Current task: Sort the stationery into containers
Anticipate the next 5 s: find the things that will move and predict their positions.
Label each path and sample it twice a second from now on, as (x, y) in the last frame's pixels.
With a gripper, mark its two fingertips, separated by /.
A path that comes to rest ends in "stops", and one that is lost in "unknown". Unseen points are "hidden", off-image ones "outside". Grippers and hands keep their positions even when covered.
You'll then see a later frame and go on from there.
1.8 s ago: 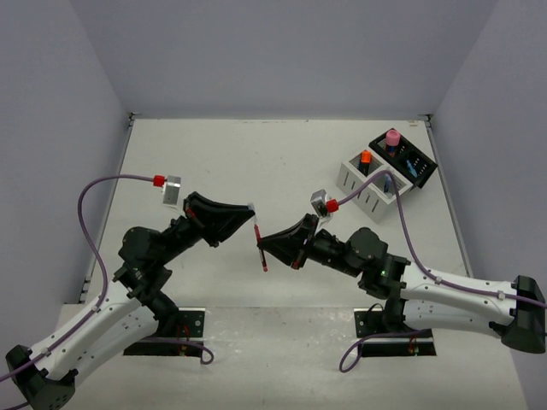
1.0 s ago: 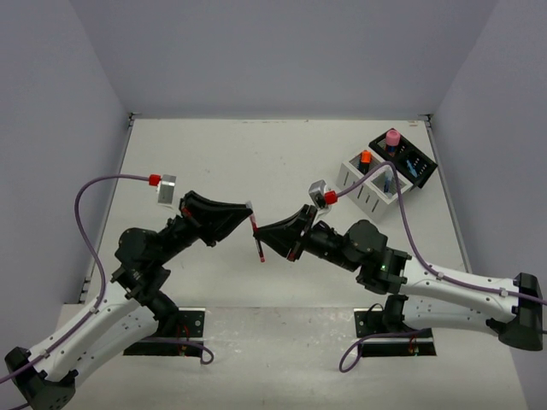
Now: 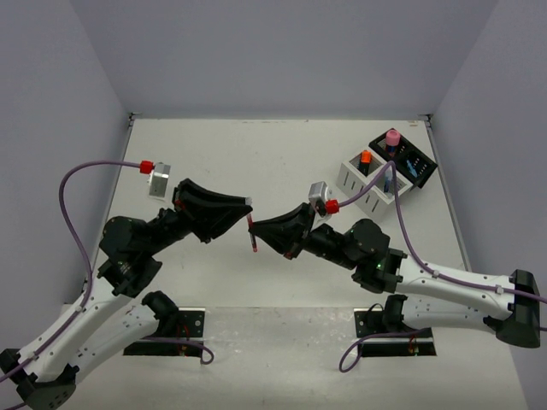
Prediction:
red pen: (252, 229) (254, 228) (281, 227) (315, 226) (321, 230) (325, 230) (328, 229) (329, 230) (332, 229) stops
clear pen cap: (249, 207) hidden hidden (273, 373) (273, 373) (273, 373) (273, 373) (273, 373) hidden hidden hidden
robot's left gripper: (249, 201)/(250, 206) (251, 207)/(252, 216) (209, 181)/(217, 180) (196, 212)/(207, 209) (200, 215)/(211, 213) (197, 219)/(210, 218) (197, 218)/(226, 221) (238, 264)/(262, 278) (256, 331)/(271, 349) (270, 340)/(284, 358) (275, 357)/(287, 376)
robot's right gripper: (251, 225)/(251, 224) (252, 226)/(252, 224) (281, 212)/(282, 211) (314, 221)/(315, 220) (319, 226)/(321, 226) (325, 225)/(326, 225) (326, 223)/(327, 223) (328, 225)/(330, 224) stops

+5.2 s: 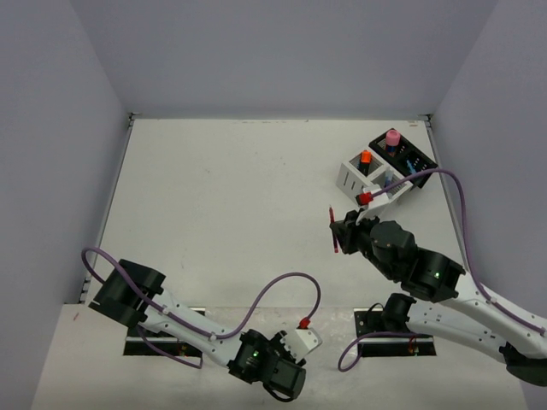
red pen: (333, 229) (330, 228) (327, 228) (328, 228) (329, 227) (317, 232) (294, 247) (291, 243) (292, 237) stops
clear pen cap: hidden hidden hidden hidden hidden hidden (278, 193) (286, 201) (292, 204) stops
robot's left gripper: (274, 359)/(282, 372) (273, 361)/(280, 371) (274, 364)/(277, 368) (268, 355)/(271, 358) (266, 307)/(269, 309) (270, 234)/(273, 235) (278, 184)/(280, 186) (288, 192)/(290, 195) (291, 196)/(293, 198) (291, 195)/(293, 197) (296, 197)/(298, 199)
robot's right gripper: (332, 223)/(333, 223) (328, 223)/(330, 223) (326, 223)/(328, 222) (328, 222)/(329, 221) (328, 222)/(329, 221) (317, 226)/(319, 226) (287, 248)/(288, 247) (289, 240)/(290, 239) (292, 233)/(293, 232) (293, 234)/(294, 232) (293, 229)/(293, 227)

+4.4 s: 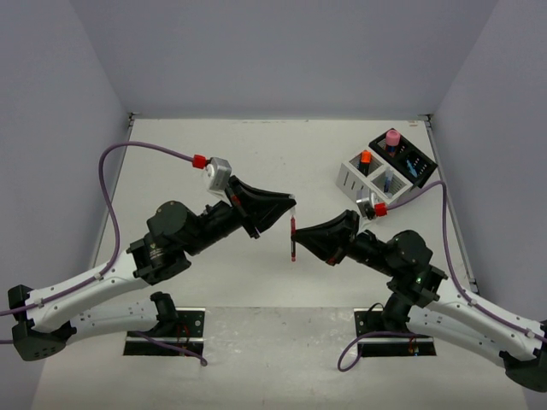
red pen: (293, 237) (294, 233) (294, 230) (293, 227) (293, 227) (296, 227) (298, 223) (298, 220) (296, 223) stops
robot's left gripper: (291, 196)/(293, 198) (294, 196)/(296, 198) (296, 197)/(298, 199) (295, 193)/(297, 195) (294, 195)/(296, 197) (295, 198)/(297, 200) (291, 196)/(295, 200) (294, 206)/(299, 213) (298, 210)/(299, 211) (299, 214)/(300, 215) (294, 203)/(303, 221)
robot's right gripper: (293, 233)/(293, 232) (293, 232)/(294, 231) (294, 226)/(295, 225) (292, 222)/(293, 220) (294, 222)/(294, 221) (297, 222)/(298, 221) (297, 220)/(298, 219) (298, 216)/(298, 215) (293, 218)/(294, 216) (283, 224)/(285, 219) (284, 223)/(285, 222)

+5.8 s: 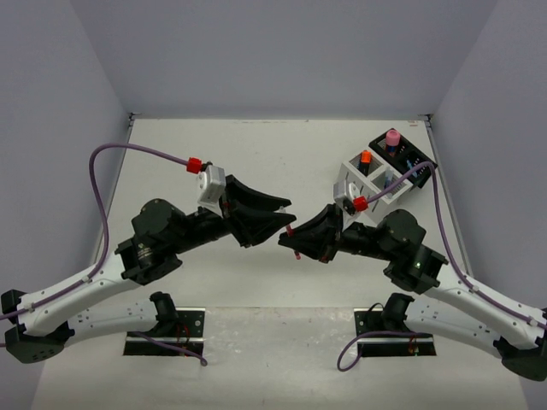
red pen: (291, 236) (293, 233) (291, 225) (286, 236) (287, 266) (293, 273) (296, 275) (295, 255) (294, 230) (287, 226) (276, 227)
clear pen cap: (284, 214) (288, 212) (286, 203) (279, 217) (278, 253) (284, 261) (289, 263) (287, 240) (282, 211) stops
robot's left gripper: (290, 202)/(294, 215) (293, 206)/(294, 210) (297, 193)/(299, 196) (277, 198)/(284, 210) (274, 225)/(265, 262) (297, 261)/(283, 288) (295, 262)/(290, 273) (291, 225)/(290, 229) (284, 197)/(285, 199) (291, 196)/(292, 199) (294, 199)/(295, 202)
robot's right gripper: (280, 237)/(280, 236) (281, 238)/(281, 236) (279, 219)/(280, 218) (272, 235)/(273, 233) (286, 288)/(285, 286) (289, 288)/(287, 286) (287, 286)/(285, 284) (283, 254)/(282, 252) (281, 225)/(281, 223) (275, 225)/(275, 224) (264, 227)/(265, 225)

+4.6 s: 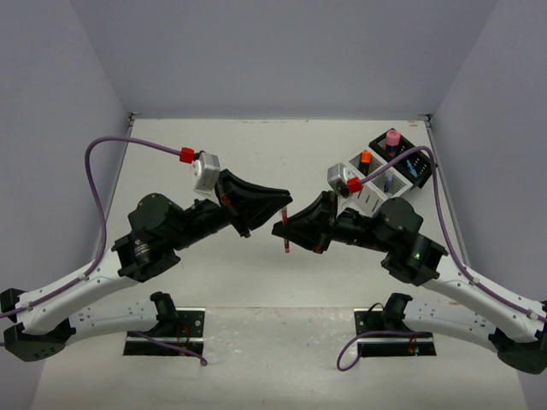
red pen: (285, 226) (275, 228) (268, 228) (270, 231) (275, 233) (278, 233) (281, 235) (284, 239) (286, 240) (286, 242) (285, 245)
clear pen cap: (284, 205) (280, 208) hidden (278, 214) (274, 215) (273, 215) (275, 218) (278, 221) (279, 222) stops
robot's left gripper: (291, 197)/(293, 199) (294, 199)/(295, 202) (286, 200)/(287, 203) (283, 202)/(284, 204) (275, 204)/(277, 206) (270, 190)/(279, 204) (276, 199)/(278, 205) (284, 209)/(284, 209) (286, 210)/(286, 210) (281, 204)/(283, 208) (285, 211)/(289, 218)
robot's right gripper: (274, 226)/(274, 224) (264, 226)/(265, 225) (257, 228)/(257, 226) (259, 232)/(260, 230) (267, 234)/(267, 232) (269, 231)/(269, 229) (270, 237)/(271, 235) (273, 242)/(273, 240) stops

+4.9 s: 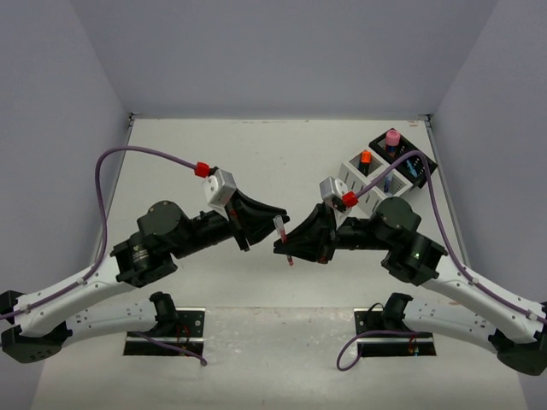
red pen: (285, 244) (283, 248) (281, 251) (282, 248) (277, 241) (268, 230) (308, 200) (350, 179) hidden hidden hidden
clear pen cap: (279, 225) (276, 229) (274, 233) (276, 231) (274, 224) (276, 214) (282, 203) hidden hidden hidden hidden
robot's left gripper: (286, 212)/(288, 216) (274, 201)/(280, 210) (279, 207)/(283, 216) (289, 218)/(289, 220) (288, 210)/(288, 212) (291, 203)/(293, 206) (219, 175)/(246, 184) (184, 221)/(219, 225) (185, 224)/(220, 229) (170, 213)/(203, 209) (139, 209)/(172, 196)
robot's right gripper: (274, 246)/(274, 244) (274, 254)/(274, 252) (271, 255)/(271, 253) (273, 251)/(273, 249) (270, 241)/(270, 239) (253, 236)/(253, 234) (283, 200)/(284, 200) (391, 163)/(393, 164) (385, 169)/(393, 173) (360, 162)/(391, 170) (384, 193)/(418, 200)

